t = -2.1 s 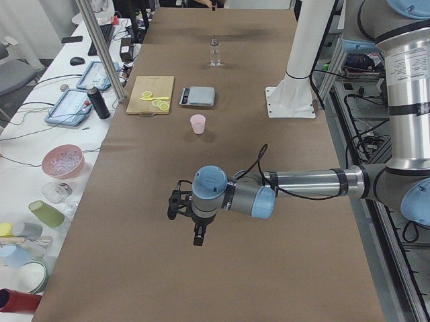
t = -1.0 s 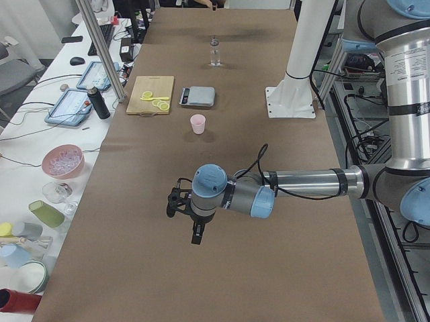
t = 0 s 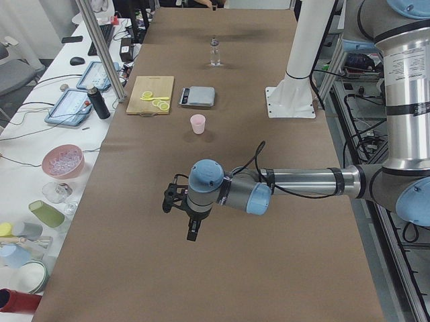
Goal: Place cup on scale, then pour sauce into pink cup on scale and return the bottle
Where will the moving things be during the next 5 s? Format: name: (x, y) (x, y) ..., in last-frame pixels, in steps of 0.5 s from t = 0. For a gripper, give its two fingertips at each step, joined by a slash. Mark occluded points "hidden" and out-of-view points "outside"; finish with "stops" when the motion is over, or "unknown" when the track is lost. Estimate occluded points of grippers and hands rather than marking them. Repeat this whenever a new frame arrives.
pink plastic cup: (198, 124) (198, 124) (198, 124) (198, 124) (198, 124) (198, 124) (198, 124) (197, 122) (196, 116) (194, 105) (193, 85)
robot's left gripper: (192, 235)/(197, 211) (183, 218)/(188, 195) (184, 166)/(184, 148) (196, 130)/(194, 115) (194, 126)/(193, 113) (196, 130)/(194, 117) (199, 132)/(198, 121) (200, 132)/(199, 127) (200, 125)/(200, 124) (195, 106)/(195, 106) (196, 88)/(196, 88)

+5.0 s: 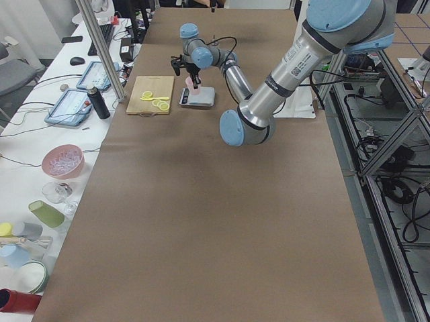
robot's left gripper: (196, 88)/(196, 88) (202, 89)/(202, 89) (202, 91)/(202, 90) (202, 90)/(198, 81) (198, 95)/(193, 83) (197, 100)/(193, 88) (197, 104)/(193, 91) (197, 107)/(193, 94) stops
robot's right gripper: (214, 12)/(212, 7) (215, 13)/(213, 8) (215, 14)/(214, 9) (216, 12)/(214, 8) (225, 11)/(224, 8) (231, 19)/(231, 15) (234, 34)/(233, 29) (232, 42)/(231, 35) (229, 50)/(227, 42) (227, 54)/(225, 47) (225, 54)/(223, 46)

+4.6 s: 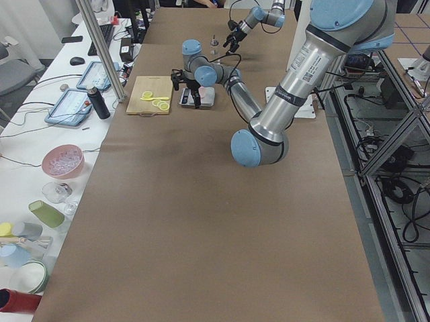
clear glass sauce bottle: (215, 53) (215, 53) (215, 53) (215, 53) (215, 53) (215, 53) (215, 53) (212, 49) (209, 45) (203, 44) (197, 44)
robot's left gripper: (197, 108)/(193, 96) (197, 108)/(193, 96) (197, 109)/(193, 97) (196, 110)/(193, 98) (196, 110)/(193, 98) (196, 110)/(193, 98) (196, 110)/(192, 98) (196, 110)/(193, 98) (196, 110)/(193, 97) (196, 109)/(192, 97) (188, 114)/(185, 101)
robot's right gripper: (227, 54)/(225, 47) (225, 55)/(222, 47) (222, 57)/(220, 49) (220, 58)/(218, 50) (219, 58)/(217, 49) (217, 57)/(215, 49) (215, 58)/(213, 51) (213, 55)/(211, 50) (209, 51)/(207, 46) (202, 51)/(199, 45) (195, 50)/(191, 42)

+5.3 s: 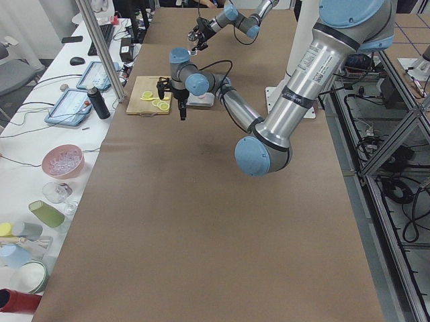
clear glass sauce bottle: (193, 44) (195, 48) (198, 52) (200, 56) (197, 60) (193, 62) (191, 63) (189, 61) (190, 61) (192, 61) (193, 58)
robot's left gripper: (183, 120)/(181, 107) (175, 134)/(175, 121) (173, 142)/(173, 128) (168, 149)/(170, 135) (168, 151)/(169, 138) (167, 154)/(168, 141) (165, 158)/(166, 144) (165, 160)/(166, 146) stops
robot's right gripper: (193, 50)/(190, 42) (195, 55)/(192, 45) (199, 57)/(195, 47) (200, 62)/(196, 52) (196, 67)/(193, 57) (192, 68)/(189, 59) (189, 66)/(185, 58) (187, 63)/(184, 55) (188, 62)/(186, 54) stops

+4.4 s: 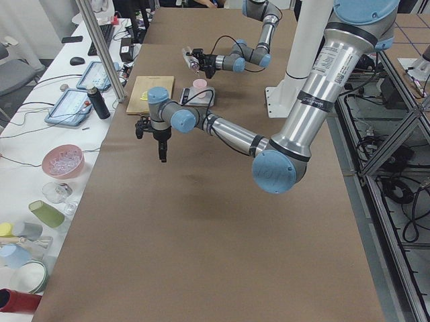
clear glass sauce bottle: (191, 62) (193, 59) (195, 55) (196, 50) (198, 43) (199, 35) (197, 40) (195, 44) stops
robot's right gripper: (190, 63)/(187, 54) (191, 63)/(189, 54) (194, 65)/(191, 55) (195, 57)/(192, 46) (197, 48)/(195, 39) (199, 40)/(198, 33) (196, 44)/(196, 39) (193, 49)/(194, 45) stops

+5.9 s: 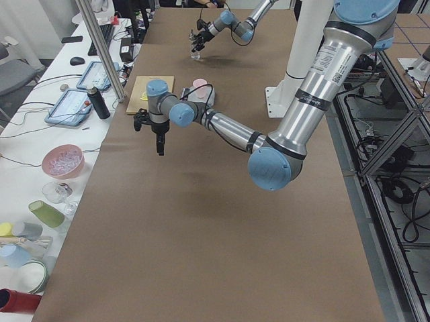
robot's left gripper: (162, 155)/(163, 141) (162, 155)/(163, 141) (162, 155)/(163, 142) (162, 156)/(164, 142) (162, 156)/(163, 142) (162, 155)/(163, 141) (157, 156)/(158, 142) (137, 183)/(142, 167) (134, 219)/(140, 197) (156, 248)/(161, 223) (161, 253)/(166, 228)
robot's right gripper: (193, 51)/(193, 45) (194, 52)/(194, 46) (196, 51)/(195, 43) (203, 48)/(202, 40) (213, 38)/(212, 30) (212, 25)/(211, 17) (209, 14)/(208, 6) (212, 7)/outside stops

